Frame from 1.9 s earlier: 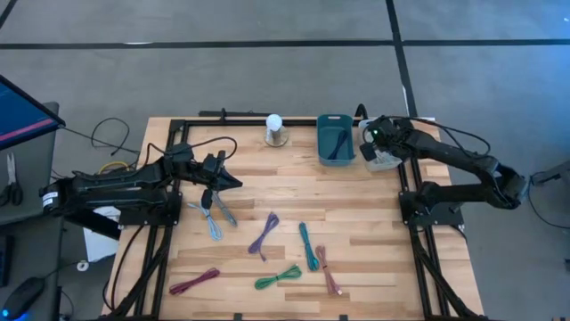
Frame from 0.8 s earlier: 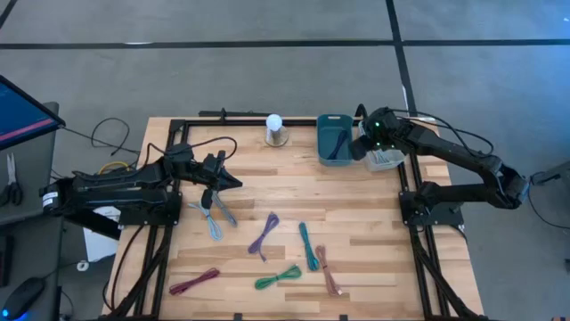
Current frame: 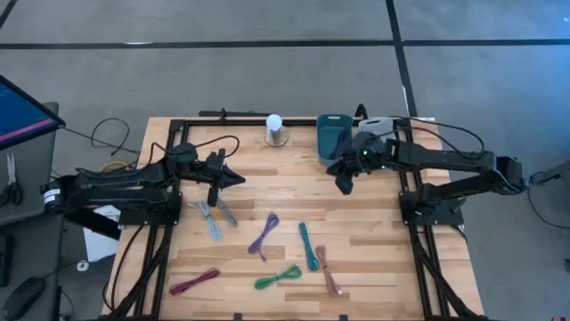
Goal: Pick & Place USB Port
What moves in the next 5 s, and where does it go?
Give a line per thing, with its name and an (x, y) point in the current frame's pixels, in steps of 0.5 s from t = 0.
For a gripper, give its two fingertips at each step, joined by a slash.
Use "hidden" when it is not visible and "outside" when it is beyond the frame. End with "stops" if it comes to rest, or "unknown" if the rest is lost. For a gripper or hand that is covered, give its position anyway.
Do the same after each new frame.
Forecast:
teal cable bundle: (308, 247) (308, 247) (308, 247) (308, 247) (308, 247) (310, 244) (309, 241) (313, 213) (319, 177) (325, 142) (329, 127)
robot's right gripper: (326, 172)/(327, 170) (309, 196)/(309, 194) (306, 223)/(310, 219) (303, 239)/(309, 231) (304, 246)/(310, 239) (306, 243)/(309, 240) (302, 242)/(302, 242) (306, 208)/(306, 208) (321, 157)/(321, 157) (322, 123)/(322, 123) (321, 119)/(321, 119)

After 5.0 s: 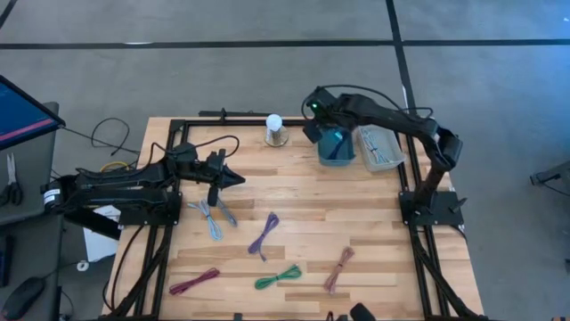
teal cable bundle: (329, 127) (332, 136) (335, 140) (336, 144) stops
robot's right gripper: (321, 120)/(321, 120) (327, 130)/(327, 130) (329, 135)/(329, 134) (331, 137)/(334, 134) (343, 129)/(346, 126) (350, 190)/(352, 187) (349, 234)/(350, 230) (349, 247)/(349, 243) (351, 260)/(351, 253) (342, 263)/(342, 252) (340, 265)/(339, 255)

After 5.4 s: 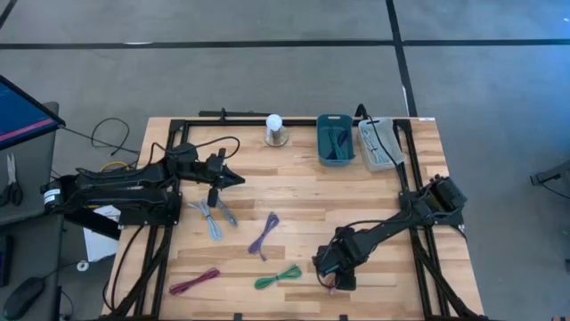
pink cable bundle: (338, 270) (338, 269) (338, 266) (339, 266) hidden hidden (338, 264) (339, 258) (348, 226) (366, 181) (379, 147)
robot's right gripper: (342, 268)/(342, 258) (341, 270)/(342, 260) (341, 267)/(341, 266) (340, 266)/(340, 266) (339, 269)/(339, 265) (338, 273)/(338, 264) (339, 268)/(339, 267) (338, 264)/(338, 264) (344, 228)/(344, 228) (366, 184)/(366, 184) (385, 149)/(385, 149)

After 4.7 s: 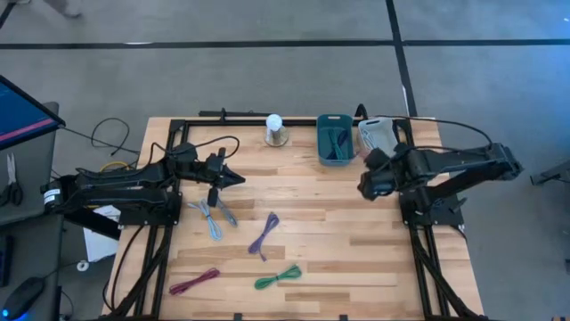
pink cable bundle: (375, 160) (381, 137) (379, 142) (377, 146) (375, 148) stops
robot's right gripper: (375, 166)/(375, 166) (386, 144)/(386, 144) (383, 142)/(383, 142) (381, 145)/(381, 145) (378, 145)/(378, 145) (373, 150)/(373, 150) (369, 150)/(373, 149) (369, 150)/(373, 148) (369, 142)/(373, 140) (362, 155)/(366, 153) (336, 178)/(338, 175)

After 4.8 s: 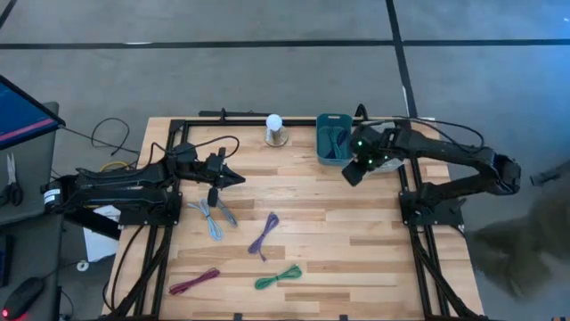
gray cable bundle: (224, 208) (224, 208) (224, 208) (224, 208) (224, 208) (224, 208) (224, 208) (223, 210) (220, 210) (219, 210) (240, 200)
robot's left gripper: (245, 180)/(245, 181) (246, 180)/(245, 180) (245, 189)/(245, 191) (234, 216)/(233, 219) (230, 199)/(229, 202) (230, 203)/(227, 211) (227, 209)/(224, 218) (225, 211)/(222, 220) (224, 214)/(223, 217) (224, 215)/(224, 216) (249, 202)/(248, 203)
robot's right gripper: (349, 172)/(351, 169) (321, 178)/(322, 174) (316, 181)/(318, 176) (318, 182)/(319, 177) (318, 175)/(320, 171) (319, 169)/(321, 165) (322, 170)/(324, 166) (322, 171)/(324, 167) (322, 171)/(324, 167) (322, 171)/(324, 167) (335, 164)/(337, 160)

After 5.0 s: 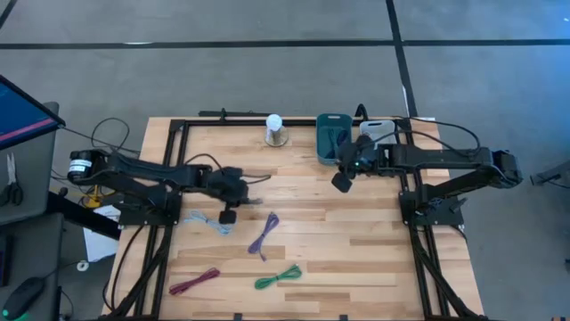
gray cable bundle: (240, 200) (264, 172) (286, 154) (306, 140) (327, 126) (327, 127) (328, 134) (327, 137) (326, 140) stops
robot's left gripper: (249, 202)/(248, 203) (272, 168)/(272, 169) (303, 149)/(303, 149) (323, 122)/(323, 123) (330, 121)/(330, 122) (330, 125)/(331, 126) (329, 133)/(330, 135) (330, 129)/(332, 133) (335, 110)/(338, 117) (309, 146)/(307, 151) (252, 167)/(251, 171)
robot's right gripper: (335, 164)/(337, 160) (354, 159)/(356, 156) (376, 165)/(376, 164) (378, 176)/(378, 176) stops

